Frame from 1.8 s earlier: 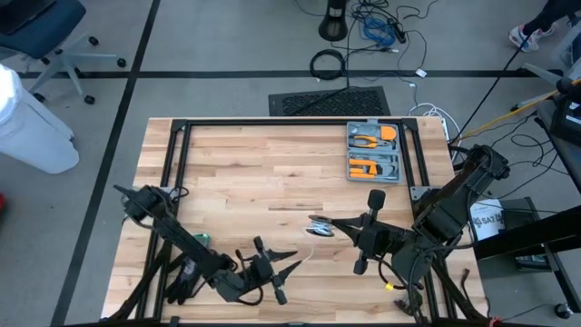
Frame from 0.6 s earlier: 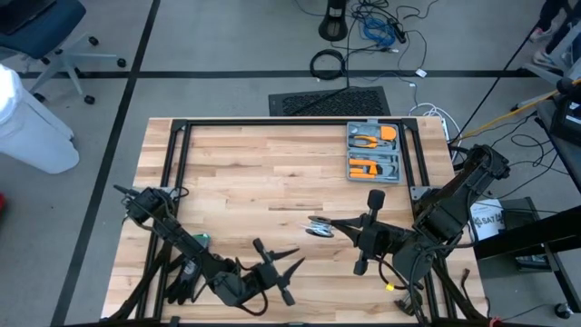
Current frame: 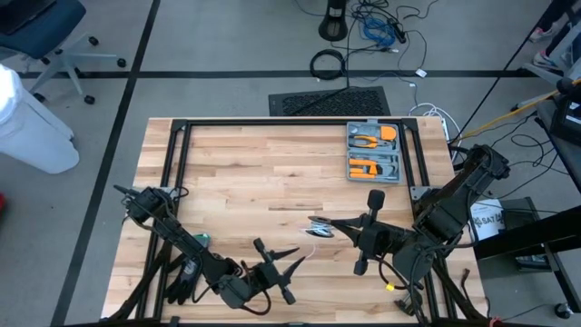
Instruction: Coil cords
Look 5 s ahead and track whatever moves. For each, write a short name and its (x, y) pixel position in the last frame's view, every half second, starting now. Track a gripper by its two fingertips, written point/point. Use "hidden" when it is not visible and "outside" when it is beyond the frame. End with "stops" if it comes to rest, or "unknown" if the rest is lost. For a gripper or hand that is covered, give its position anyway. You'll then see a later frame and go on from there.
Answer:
black spool with white cord: (320, 227) (320, 227) (320, 227) (320, 227) (320, 227) (320, 227) (320, 227) (319, 228) (316, 234) (306, 218) (304, 213)
robot's left gripper: (300, 248)/(304, 256) (300, 248)/(305, 257) (299, 258)/(303, 267) (297, 251)/(302, 260) (301, 250)/(306, 259) (300, 256)/(304, 265) (297, 247)/(302, 255) (299, 243)/(303, 249) (305, 236)/(305, 237) (317, 226)/(318, 226) (321, 237)/(321, 237)
robot's right gripper: (331, 221)/(331, 221) (331, 221)/(331, 221) (331, 221)/(331, 221) (331, 221)/(331, 221) (331, 221)/(331, 221) (331, 221)/(331, 221) (331, 221)/(331, 221) (331, 221)/(331, 221) (328, 230)/(328, 230) (319, 214)/(319, 214) (317, 203)/(317, 203)

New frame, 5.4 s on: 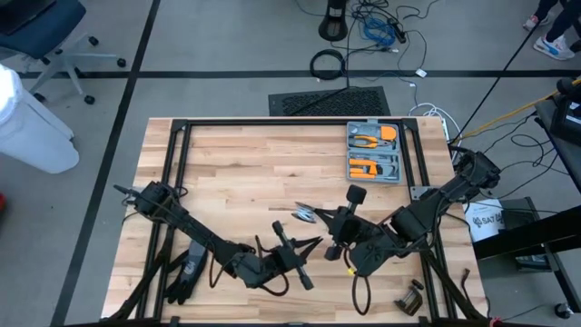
black spool with white cord: (305, 213) (309, 230) (312, 248) (316, 258) stops
robot's left gripper: (321, 238)/(322, 238) (298, 243)/(298, 243) (282, 248)/(282, 248) (282, 251)/(282, 251) (289, 263)/(291, 266) (278, 283)/(280, 289) (299, 267)/(301, 273) (305, 266)/(307, 272) (303, 267)/(305, 272) (305, 265)/(307, 271) (310, 265)/(311, 270)
robot's right gripper: (316, 209)/(316, 209) (317, 223)/(317, 223) (322, 242)/(322, 242) (325, 252)/(325, 252) stops

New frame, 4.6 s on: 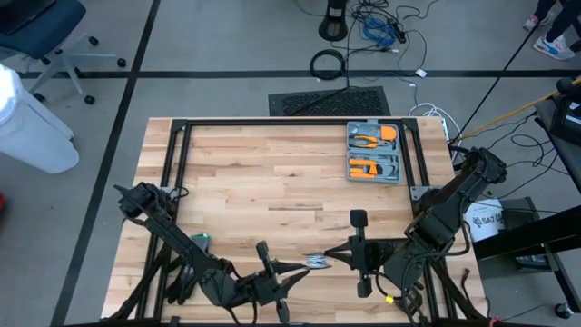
black spool with white cord: (317, 261) (317, 262) (313, 271) (308, 275) (309, 282) (308, 282) (307, 281) (308, 277) (311, 273) (313, 268) (313, 267)
robot's left gripper: (307, 266)/(309, 272) (311, 268)/(311, 269) (308, 279)/(308, 279) (301, 286)/(301, 286) (301, 292)/(301, 292) (301, 293)/(301, 293) (301, 293)/(301, 293) (297, 293)/(298, 300) (277, 294)/(279, 302) (285, 284)/(288, 291) (286, 284)/(288, 290)
robot's right gripper: (325, 252)/(325, 252) (324, 252)/(324, 252) (329, 264)/(329, 262) (327, 271)/(326, 264) (319, 273)/(318, 266) (319, 278)/(318, 271) (315, 274)/(315, 274) (316, 271)/(316, 271) (322, 262)/(322, 262) stops

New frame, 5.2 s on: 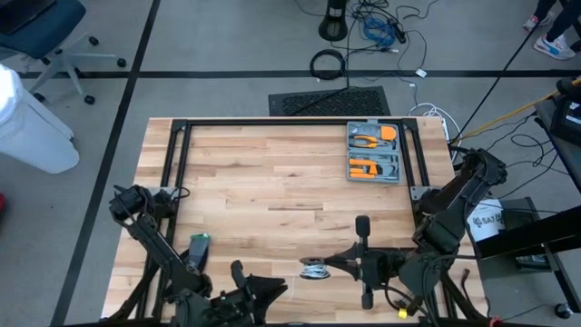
black spool with white cord: (314, 268) (315, 274) (310, 248) (302, 246) (294, 244) (289, 245) (292, 246) (289, 242) (286, 240) stops
robot's left gripper: (284, 282)/(286, 288) (290, 298)/(291, 302) (281, 267)/(283, 272) (270, 253)/(274, 258) (257, 263)/(260, 270) (251, 265)/(255, 272) (251, 264)/(255, 271) (252, 263)/(256, 270) (252, 263)/(256, 270) (252, 263)/(256, 270) (259, 268)/(263, 276)
robot's right gripper: (324, 259)/(324, 259) (324, 265)/(324, 265) (321, 244)/(321, 244) (316, 238)/(316, 238) (299, 236)/(299, 236) (291, 234)/(291, 234) (293, 238)/(293, 238) (291, 236)/(291, 235) (290, 229)/(289, 226) (297, 218)/(296, 212) (334, 237)/(333, 231)

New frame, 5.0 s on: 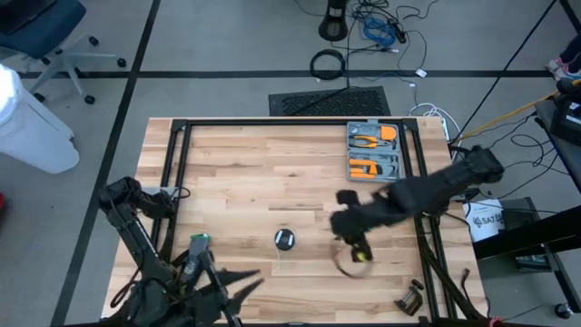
robot's left gripper: (259, 268)/(263, 276) (295, 274)/(295, 275) (308, 251)/(308, 251) (274, 243)/(274, 244) (256, 227)/(256, 227) (248, 219)/(248, 219) (244, 215)/(244, 215) (241, 209)/(241, 209) (239, 202)/(239, 202) (233, 202)/(233, 202) (228, 197)/(228, 197)
robot's right gripper: (334, 237)/(333, 231) (363, 264)/(363, 264) (378, 270)/(378, 270) (377, 249)/(377, 249) (368, 246)/(368, 246) (354, 230)/(354, 230) (350, 219)/(350, 219) (349, 211)/(349, 211) (353, 208)/(353, 208) (359, 203)/(359, 203) (361, 199)/(361, 199)

